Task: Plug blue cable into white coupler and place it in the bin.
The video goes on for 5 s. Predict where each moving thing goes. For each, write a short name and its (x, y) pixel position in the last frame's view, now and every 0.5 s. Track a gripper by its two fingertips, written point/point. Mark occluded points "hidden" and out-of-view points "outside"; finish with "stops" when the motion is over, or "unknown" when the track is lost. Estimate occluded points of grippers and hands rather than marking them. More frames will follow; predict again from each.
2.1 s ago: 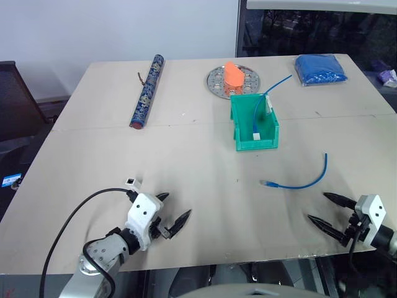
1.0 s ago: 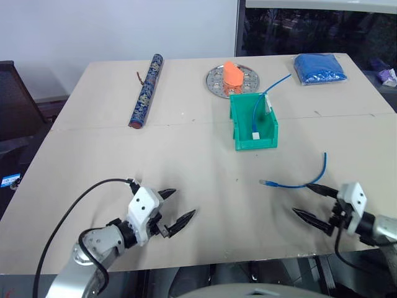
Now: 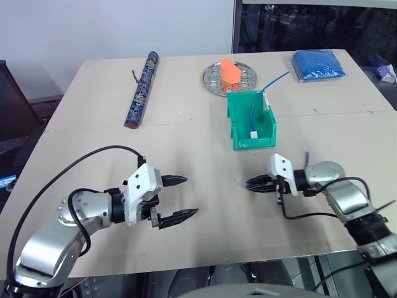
blue network cable: (285, 183) (262, 178) (257, 176) (251, 169) (270, 165) (272, 170) (277, 165) (282, 156) (287, 150) (288, 151) (290, 145)
white coupler: (133, 185) hidden (133, 185) (133, 185) hidden hidden hidden hidden (133, 185) (133, 185) (159, 171)
left gripper: (188, 179)/(199, 209) (199, 171)/(208, 199) (220, 171)/(228, 196) (224, 176)/(226, 181) (243, 180)/(243, 183) (245, 186)/(245, 188) (223, 180)/(231, 186) (167, 164)/(194, 179) (132, 179)/(159, 182) (117, 178)/(147, 179) (157, 164)/(172, 167)
right gripper: (246, 181)/(246, 188) (237, 167)/(236, 189) (275, 171)/(266, 199) (275, 169)/(266, 197) (257, 176)/(251, 192) (251, 175)/(249, 181) (250, 175)/(249, 178) (250, 167)/(248, 172) (253, 162)/(251, 168) (254, 163)/(252, 169) (254, 158)/(252, 164)

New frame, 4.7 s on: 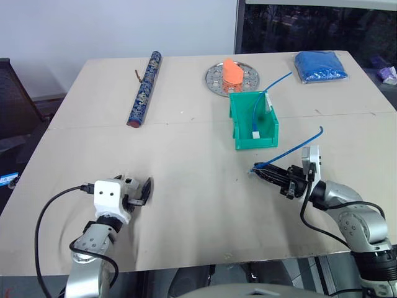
blue network cable: (288, 151) (291, 140) (280, 141) (268, 141) (258, 140) (259, 140) (261, 142) (258, 139) (251, 136) (248, 136) (246, 138)
white coupler: (133, 185) (176, 161) (196, 167) (216, 173) (232, 177) (233, 178) (234, 178) (233, 178) (233, 178) stops
left gripper: (122, 174)/(150, 177) (180, 157)/(187, 160) (200, 163)/(206, 169) (221, 169)/(226, 178) (238, 175)/(242, 186) (238, 175)/(242, 186) (239, 175)/(243, 187) (238, 175)/(242, 187) (238, 175)/(242, 187) (239, 175)/(242, 188) (239, 174)/(242, 190)
right gripper: (254, 164)/(252, 169) (254, 153)/(252, 160) (246, 159)/(245, 165) (238, 164)/(238, 171) (231, 169)/(231, 175) (232, 169)/(232, 175) (235, 169)/(234, 176) (234, 169)/(233, 176) (232, 170)/(232, 176) (231, 171)/(230, 177) (230, 172)/(230, 179)

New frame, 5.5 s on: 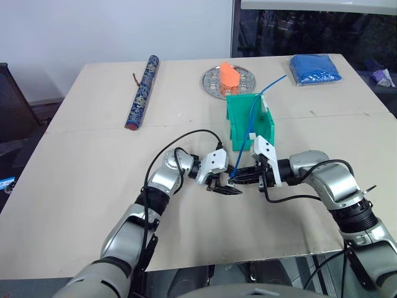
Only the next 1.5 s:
blue network cable: (245, 140) (254, 108) (259, 88) (254, 92)
white coupler: (231, 182) (239, 151) (244, 127) (240, 125)
left gripper: (240, 172)/(243, 192) (221, 143)/(234, 162) (207, 126)/(227, 143) (203, 135)/(223, 153)
right gripper: (230, 174)/(229, 181) (240, 138)/(238, 144) (267, 90)/(257, 99) (297, 61)/(274, 79)

